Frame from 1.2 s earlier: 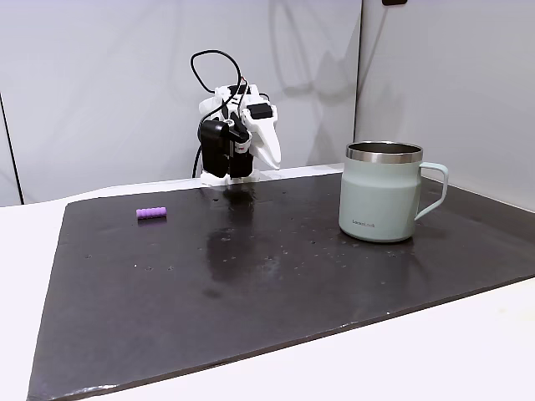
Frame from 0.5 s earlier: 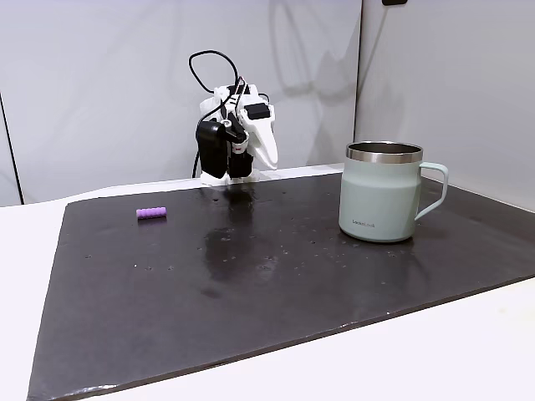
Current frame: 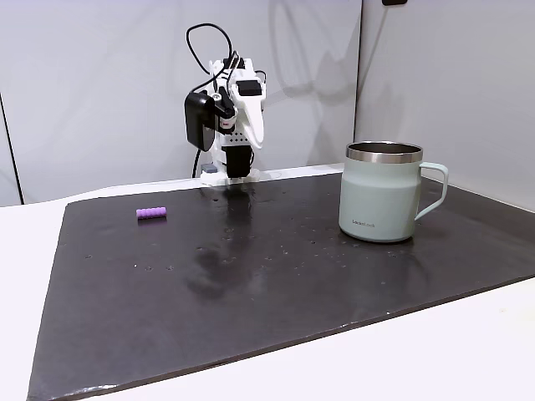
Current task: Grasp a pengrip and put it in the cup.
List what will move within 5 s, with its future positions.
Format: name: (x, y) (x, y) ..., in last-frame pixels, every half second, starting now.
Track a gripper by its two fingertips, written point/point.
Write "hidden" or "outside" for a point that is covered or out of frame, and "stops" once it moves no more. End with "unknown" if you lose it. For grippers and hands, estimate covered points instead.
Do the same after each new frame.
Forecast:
purple pen grip: (151, 213) (151, 213) (151, 213) (151, 213) (151, 213) (151, 213) (151, 213) (151, 213) (151, 203) (151, 157) (151, 110)
white robot gripper: (260, 142)/(259, 148) (241, 101)/(240, 106) (195, 109)/(195, 113) (160, 133)/(163, 134) (137, 163)/(145, 162) (147, 194)/(149, 188) (150, 213)/(151, 204) (150, 216)/(151, 208) (150, 206)/(151, 200) (150, 159)/(151, 155) (150, 112)/(151, 109)

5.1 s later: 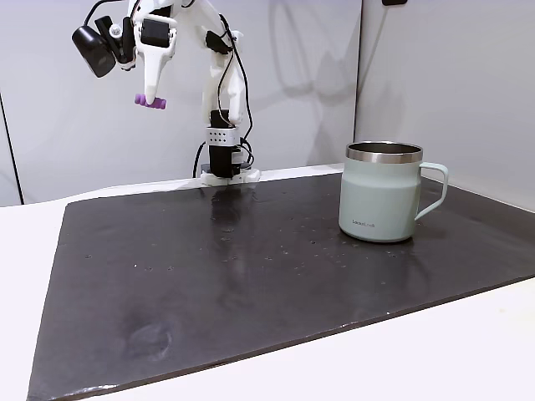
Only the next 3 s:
purple pen grip: (150, 101) (172, 71) (250, 69) (325, 70) (380, 78) (397, 87) hidden
white robot gripper: (150, 103)/(151, 99) (172, 71)/(174, 69) (251, 69)/(249, 70) (327, 70)/(321, 72) (383, 77)/(374, 81) (412, 76)/(391, 92) (429, 60)/(390, 97)

